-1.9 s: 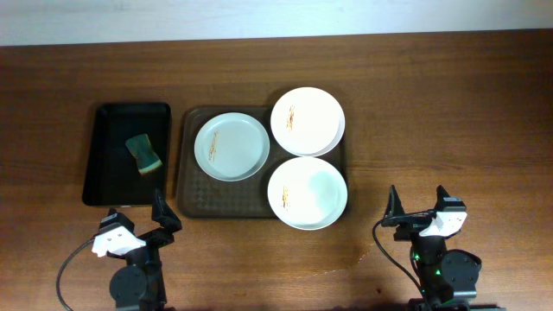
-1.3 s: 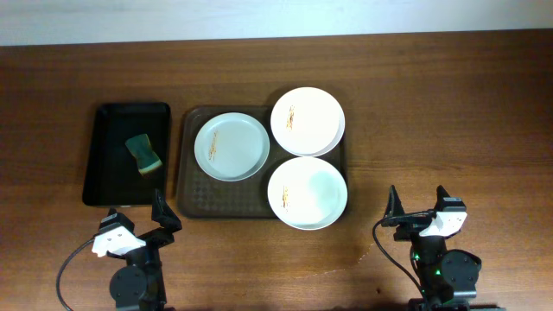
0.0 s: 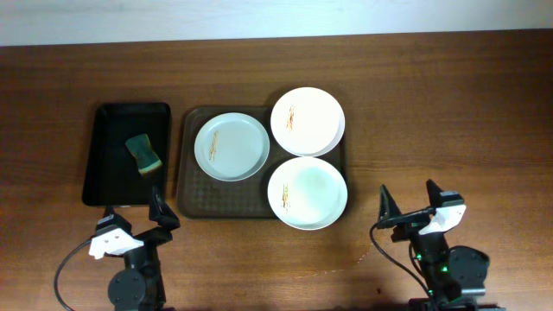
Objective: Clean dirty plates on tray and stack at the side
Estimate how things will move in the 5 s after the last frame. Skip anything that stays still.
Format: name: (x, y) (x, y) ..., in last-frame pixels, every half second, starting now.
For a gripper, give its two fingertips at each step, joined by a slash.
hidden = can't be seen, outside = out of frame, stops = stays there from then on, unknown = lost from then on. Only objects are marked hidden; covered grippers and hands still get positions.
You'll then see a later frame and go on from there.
green and yellow sponge: (143, 154) (143, 154) (143, 154) (143, 154) (143, 154) (143, 154) (143, 154) (144, 158) (174, 143) (205, 150) (210, 163)
pale blue plate: (232, 147) (232, 147) (232, 147) (232, 147) (231, 147) (221, 156) (221, 156) (219, 159) (223, 154) (226, 156) (221, 153)
robot's left gripper: (111, 207)/(151, 189) (81, 182)/(126, 157) (114, 136)/(159, 118) (116, 151)/(157, 127) (110, 151)/(148, 125) (125, 151)/(151, 133) (132, 157)/(143, 149) (144, 160)/(144, 160) (167, 141)/(167, 141) (205, 147)/(205, 147) (225, 182)/(225, 182)
robot's right gripper: (384, 186)/(426, 179) (385, 126)/(430, 122) (317, 121)/(355, 118) (243, 142)/(260, 140) (259, 151)/(269, 150) (257, 153)/(257, 153) (257, 153)/(257, 153) (255, 155)/(256, 155) (261, 150)/(261, 150) (259, 147)/(259, 147) (256, 150)/(256, 150)

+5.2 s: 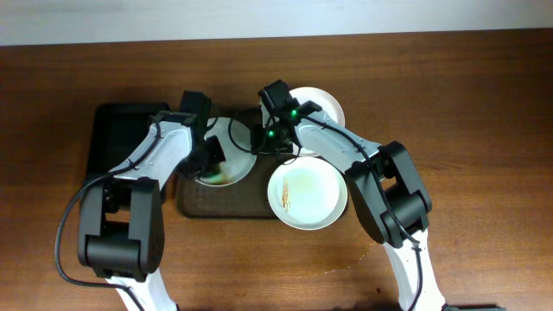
green and yellow sponge: (212, 168) (209, 146) (126, 124) stops
pale blue plate: (219, 152) (219, 153) (221, 155) (232, 124) (242, 102) (252, 127) (297, 136) (350, 138) (404, 140) (415, 141) (415, 141)
pale green plate: (308, 193) (308, 193) (308, 193) (308, 193) (308, 193) (308, 193) (308, 193) (308, 193) (308, 193) (299, 195) (250, 190)
robot's left gripper: (210, 169)/(210, 169) (208, 142)/(208, 142) (126, 117)/(126, 117) stops
robot's right gripper: (254, 150)/(254, 151) (254, 151)/(254, 151) (253, 150)/(258, 150) (271, 121)/(271, 121) (267, 106)/(267, 106) (267, 117)/(267, 117) (429, 116)/(429, 116) (424, 157)/(446, 170) (338, 183)/(355, 188) (341, 201)/(341, 201) (275, 184)/(279, 184)

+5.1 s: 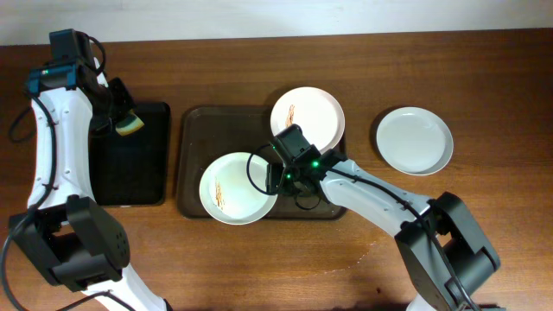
green and yellow sponge: (126, 121) (147, 124) (188, 142) (224, 166) (224, 167) (222, 147) (198, 134) (147, 132) stops
pale green plate: (239, 188) (239, 179) (239, 167) (238, 170) (236, 166) (234, 161) (236, 163) (241, 162) (243, 160) stops
robot's left gripper: (125, 114)/(125, 114) (134, 113)/(134, 113) (207, 143)/(207, 143) (219, 167)/(219, 167) (212, 164)/(212, 164) (226, 164)/(226, 164) (205, 147)/(205, 147) (141, 127)/(141, 127) stops
robot's right gripper: (267, 184)/(287, 185) (272, 176)/(273, 176) (275, 168)/(275, 168) (274, 169)/(274, 169) (273, 169)/(273, 169) (273, 166)/(273, 166) (271, 168)/(271, 168) (275, 133)/(275, 133) (268, 131)/(278, 127) (275, 170)/(288, 171) (270, 167)/(271, 167)

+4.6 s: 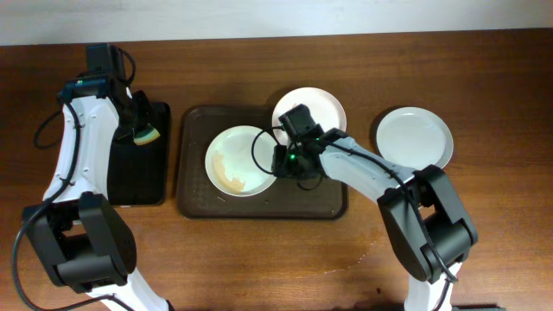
pale green plate: (243, 161) (247, 157) (258, 151) (302, 134) (345, 116) (387, 110) (414, 140) stops
pale pink plate: (309, 122) (309, 122) (309, 122) (309, 122) (309, 122) (309, 122) (309, 122) (308, 122) (296, 126) (283, 129) (266, 140)
robot's right gripper: (272, 168)/(285, 170) (268, 169)/(269, 169) (290, 133)/(290, 133) (275, 125)/(275, 125) (280, 127)/(280, 127) (447, 124)/(447, 124) (408, 120)/(424, 130) (340, 143)/(345, 146) (307, 161)/(311, 161) (311, 131)/(324, 131) (284, 154)/(296, 156)

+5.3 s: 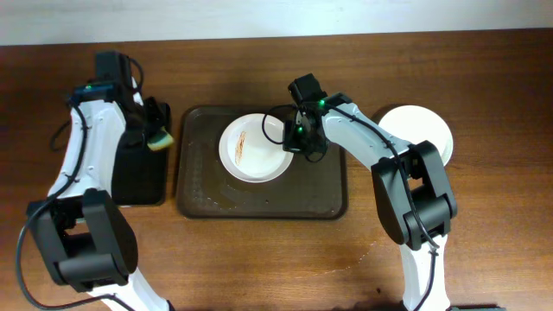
green and yellow sponge: (158, 136) (222, 133) (231, 166) (236, 176) (240, 165) (243, 138) (194, 104) (169, 105) (169, 106) (168, 106) (163, 113)
pale pink plate: (256, 148) (248, 156) (246, 166) (247, 166) (248, 159) (250, 147) (248, 151) (278, 136) (286, 120) (339, 124) (413, 116)
robot's left gripper: (156, 130)/(156, 130) (238, 133)/(238, 133) (234, 169)/(234, 169) (236, 182)/(236, 182) (232, 133)/(232, 133) (247, 139)/(247, 139) (193, 102)/(193, 102) (169, 103)/(169, 103) (168, 104)/(168, 104) (167, 104)/(167, 104) (160, 105)/(160, 105)
robot's right gripper: (291, 149)/(291, 149) (284, 156)/(284, 156) (281, 158)/(281, 158) (281, 158)/(281, 158) (283, 153)/(283, 153) (284, 154)/(284, 154) (283, 155)/(284, 155) (310, 125)/(310, 125) (306, 111)/(306, 111) (378, 113)/(379, 113) (440, 144)/(444, 147)

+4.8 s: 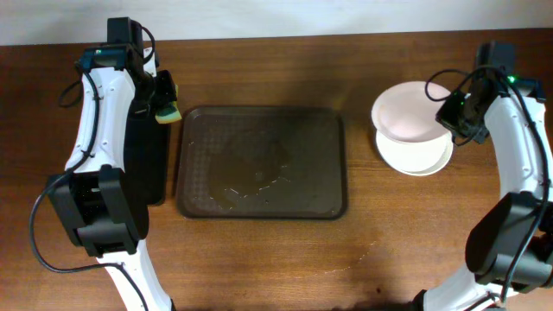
green and yellow sponge: (168, 106) (157, 123) (147, 139) (141, 149) stops
pale pink plate: (412, 111) (413, 122) (415, 133) (416, 140) stops
robot's left gripper: (167, 104)/(167, 104) (149, 114)/(149, 114) (137, 146)/(141, 145) (141, 106)/(179, 90) (166, 97)/(205, 84) (166, 97)/(205, 84) (166, 97)/(205, 84) (166, 97)/(205, 84) (166, 97)/(205, 84) (166, 97)/(205, 84) (163, 92)/(202, 79)
robot's right gripper: (451, 126)/(451, 126) (435, 149)/(445, 155) (423, 140)/(437, 148) (432, 127)/(467, 142) (451, 153)/(503, 171) (439, 164)/(492, 173) (402, 183)/(453, 176) (384, 191)/(428, 182) stops

